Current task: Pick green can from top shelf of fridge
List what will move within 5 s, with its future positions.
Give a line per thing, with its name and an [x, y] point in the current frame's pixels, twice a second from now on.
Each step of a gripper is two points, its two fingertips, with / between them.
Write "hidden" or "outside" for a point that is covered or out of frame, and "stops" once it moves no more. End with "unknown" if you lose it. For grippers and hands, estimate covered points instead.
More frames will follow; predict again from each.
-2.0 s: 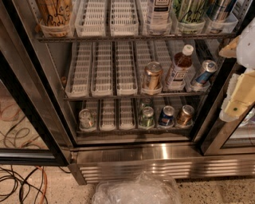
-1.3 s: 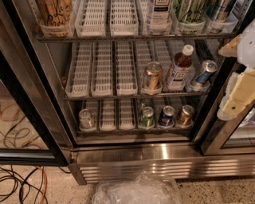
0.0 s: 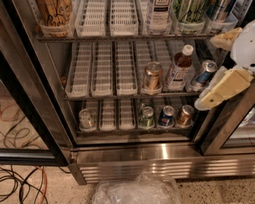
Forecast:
robot gripper with yellow fingers: [196, 106]/[211, 40] [170, 89]/[203, 35] [158, 83]/[199, 34] [152, 84]/[197, 35] [147, 84]/[194, 37] [128, 92]/[180, 48] [116, 87]/[172, 46] [121, 82]/[179, 46] [141, 69]/[204, 47] [156, 70]/[220, 60] [172, 72]/[235, 72]

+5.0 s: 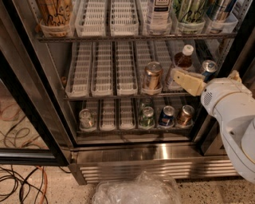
robot gripper with yellow fingers: [172, 72]/[235, 72] [170, 72]/[236, 70] [168, 71]/[237, 69] [166, 71]/[238, 68] [164, 65]/[237, 64] [162, 58]/[236, 58] [162, 55]/[238, 53] [159, 46]/[234, 44] [157, 34]/[234, 30] [157, 35]/[234, 31] [158, 33]/[234, 28]

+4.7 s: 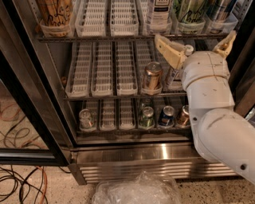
robot gripper with yellow fingers: [157, 36]/[234, 31] [158, 32]/[234, 26] [165, 27]/[227, 23] [174, 23]/[216, 20] [175, 20]/[214, 18] [173, 18]/[214, 15] [172, 12]/[212, 10] [173, 9]/[212, 7] [173, 2]/[211, 0] [176, 1]/[209, 0] [176, 1]/[209, 0]

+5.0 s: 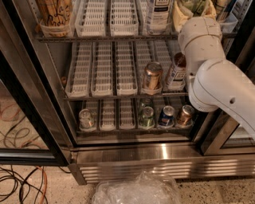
light green LaCroix can: [193, 8] [193, 8] [193, 7] [194, 6] [194, 5] [196, 3] [198, 1] [201, 0] [201, 1] [201, 3] [201, 6]
dark green LaCroix can: hidden hidden hidden hidden hidden [184, 1] [185, 2] [185, 2] [186, 3] [187, 4] [189, 7]
robot gripper with yellow fingers: [176, 1]/[209, 0] [176, 1]/[209, 0] [176, 0]/[209, 0] [177, 0]/[210, 0] [177, 0]/[211, 0] [178, 0]/[212, 0] [179, 0]/[215, 0] [181, 0]/[218, 0] [181, 0]/[219, 0] [181, 1]/[220, 1] [181, 3]/[220, 3]

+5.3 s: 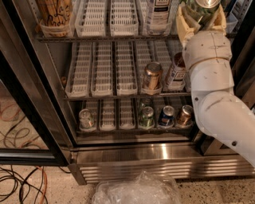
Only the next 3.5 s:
light green LaCroix can: [202, 8] [200, 14] [200, 19] [196, 25] [187, 32] [176, 51] [165, 70] [159, 83]
robot gripper with yellow fingers: [182, 4]/[220, 4] [179, 12]/[219, 12] [178, 20]/[220, 19] [174, 27]/[216, 25] [165, 35]/[205, 31] [155, 55]/[194, 49] [144, 74]/[183, 67] [139, 87]/[177, 79]

